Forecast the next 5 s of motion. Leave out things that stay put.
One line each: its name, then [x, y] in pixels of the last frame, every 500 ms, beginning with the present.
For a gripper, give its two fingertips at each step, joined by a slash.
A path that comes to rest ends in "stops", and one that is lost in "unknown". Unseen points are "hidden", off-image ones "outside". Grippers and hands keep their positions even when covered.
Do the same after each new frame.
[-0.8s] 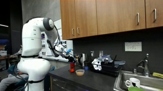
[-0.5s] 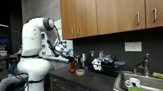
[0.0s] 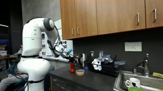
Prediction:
dark spoon: [74, 66] [75, 66] [75, 66] [76, 67] [76, 67] [76, 67] [76, 67] [76, 67] [77, 66] stops
gripper: [77, 62]/[76, 63] [77, 63]/[77, 63] [77, 63]/[77, 63] [78, 63]/[77, 63] [78, 63]/[77, 63] [77, 62]/[77, 63] [77, 62]/[77, 63] [78, 62]/[77, 63] [80, 62]/[79, 63] [80, 63]/[79, 64] [81, 62]/[80, 63]

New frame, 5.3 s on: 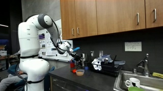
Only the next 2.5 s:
dark spoon: [78, 66] [80, 67] [82, 68] [83, 70] stops
gripper: [82, 62]/[81, 63] [84, 62]/[84, 63] [86, 65]/[86, 66] [87, 68]/[87, 69] [88, 69]/[86, 71] [87, 67]/[85, 70]

